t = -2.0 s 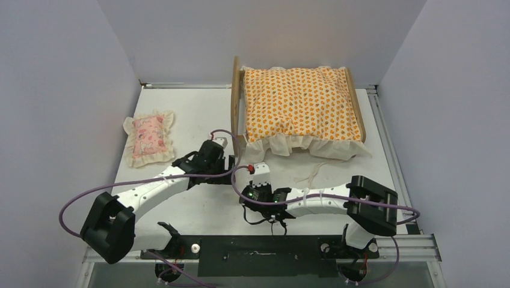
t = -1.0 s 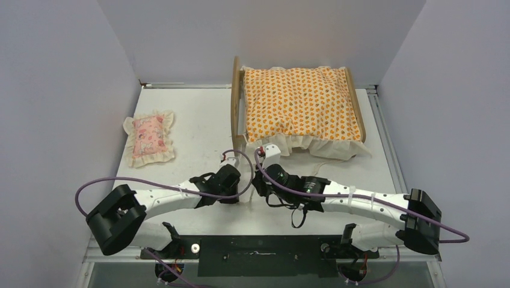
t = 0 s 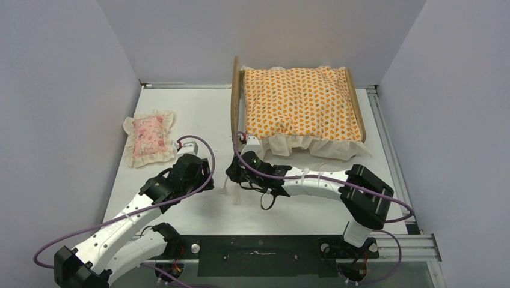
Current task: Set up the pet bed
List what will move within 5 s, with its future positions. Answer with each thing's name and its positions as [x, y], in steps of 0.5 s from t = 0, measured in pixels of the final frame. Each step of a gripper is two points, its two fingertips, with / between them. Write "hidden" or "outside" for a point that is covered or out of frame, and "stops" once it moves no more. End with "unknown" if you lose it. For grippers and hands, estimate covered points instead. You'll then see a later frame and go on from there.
robot's left gripper: [196, 183]/[212, 180] [201, 183]/[217, 181] [211, 190]/[224, 188] [219, 190]/[220, 190] [206, 191]/[207, 191] [203, 194]/[214, 189] [222, 194]/[233, 191] [212, 192]/[213, 191] [210, 181]/[223, 176] [241, 167]/[252, 163] [243, 171]/[250, 168]
robot's right gripper: [226, 172]/[229, 172] [237, 197]/[248, 192] [235, 202]/[244, 197] [236, 201]/[240, 199] [248, 206]/[250, 205] [249, 209]/[251, 208] [246, 207]/[248, 205] [252, 208]/[254, 206] [255, 206]/[257, 205] stops

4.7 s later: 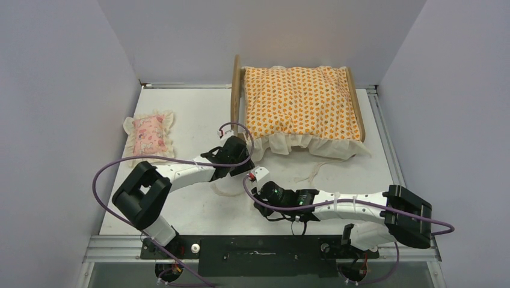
robot's left gripper: [243, 169]/[253, 165] [244, 169]/[246, 168] [241, 171]/[242, 170] [240, 169]/[241, 168] [238, 169]/[242, 168] [221, 169]/[234, 166] [217, 178]/[226, 174] [221, 177]/[227, 174] [227, 172]/[228, 172] [222, 173]/[223, 173] [221, 174]/[222, 174]
robot's right gripper: [255, 205]/[257, 203] [254, 204]/[256, 202] [256, 184]/[258, 183] [243, 165]/[245, 164] [237, 166]/[238, 166] [229, 174]/[231, 173] [228, 174]/[229, 173] [228, 176]/[230, 175] [228, 176]/[231, 175] [232, 164]/[239, 163] [228, 156]/[233, 156]

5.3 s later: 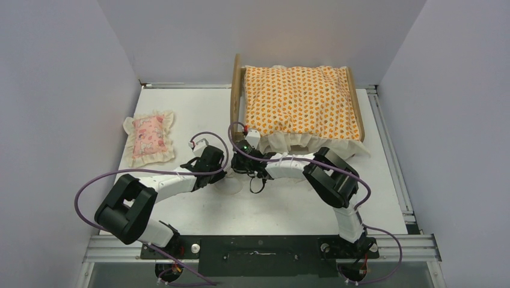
robot's left gripper: [221, 174]/[222, 174] [220, 176]/[221, 175] [216, 177]/[217, 177] [214, 178]/[215, 178] [203, 177]/[204, 176] [192, 173]/[194, 172] [222, 170]/[236, 168] [230, 170]/[246, 170] [231, 170]/[232, 170] [206, 173]/[207, 172] [216, 174]/[217, 173]
robot's right gripper: [233, 161]/[239, 162] [238, 162]/[240, 162] [239, 166]/[245, 166] [235, 182]/[241, 179] [260, 183]/[263, 182] [250, 155]/[252, 154] [270, 175]/[272, 175] [266, 176]/[268, 175] [264, 173]/[266, 172] [242, 130]/[245, 129] [252, 97]/[255, 97]

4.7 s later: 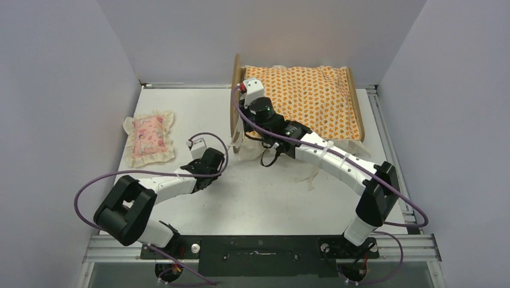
wooden pet bed frame: [296, 109] [296, 109] [296, 109] [296, 109] [296, 109] [296, 109] [296, 109] [279, 109] [227, 110] [207, 111] [207, 111]
orange patterned mattress with ties: [302, 111] [301, 111] [300, 111] [300, 111] [300, 111] [300, 111] [300, 111] [284, 112] [234, 113] [213, 115] [213, 115]
pink frilled pillow: [149, 138] [149, 138] [149, 138] [149, 138] [149, 138] [149, 138] [149, 138] [149, 138] [146, 138] [136, 138] [136, 138]
robot's left gripper: [211, 173]/[212, 173] [220, 179]/[221, 178] [217, 183]/[218, 182] [216, 182]/[217, 181] [213, 183]/[218, 180] [189, 183]/[211, 174] [181, 166]/[207, 163] [186, 165]/[211, 164] [194, 166]/[219, 167] [221, 166]/[245, 169] [245, 166]/[264, 168]
robot's right gripper: [242, 115]/[244, 114] [255, 84]/[257, 83] [251, 78]/[253, 77] [250, 94]/[252, 93] [228, 175]/[238, 171] [329, 108]/[347, 111] [349, 104]/[361, 106] [349, 107]/[352, 107] [280, 120]/[284, 119] [273, 118]/[282, 117] [288, 152]/[304, 152]

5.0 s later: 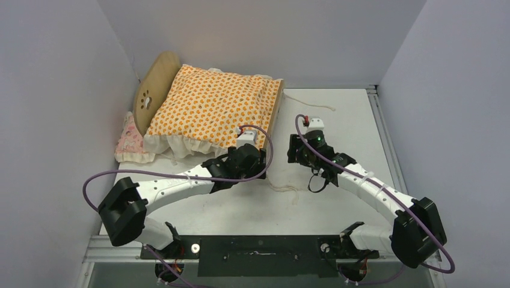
robot's left gripper: [246, 166]/[264, 168] [257, 162]/[258, 162] [237, 147]/[238, 147] [237, 149]/[238, 149] [235, 148]/[237, 148] [233, 146]/[234, 146] [230, 147]/[231, 147] [231, 149]/[232, 149] stops
robot's right gripper: [288, 153]/[304, 153] [286, 174]/[302, 172] [277, 185]/[292, 181] [255, 173]/[266, 170] [260, 177]/[263, 176] [249, 167]/[251, 166] [241, 184]/[252, 178] [250, 187]/[258, 183] [241, 167]/[250, 166] [244, 164]/[251, 164] [242, 162]/[250, 162]

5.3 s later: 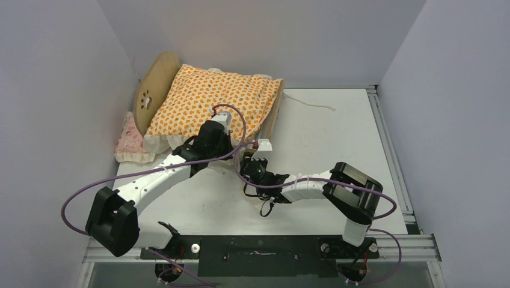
robot's right gripper: [242, 162]/[250, 162] [239, 163]/[247, 162] [247, 175]/[255, 174] [258, 170]/[261, 169] [258, 125]/[261, 123] [252, 108]/[255, 106] [259, 110]/[262, 109] [259, 126]/[262, 125] [262, 131]/[265, 130] [266, 113]/[270, 111] [255, 136]/[265, 131]

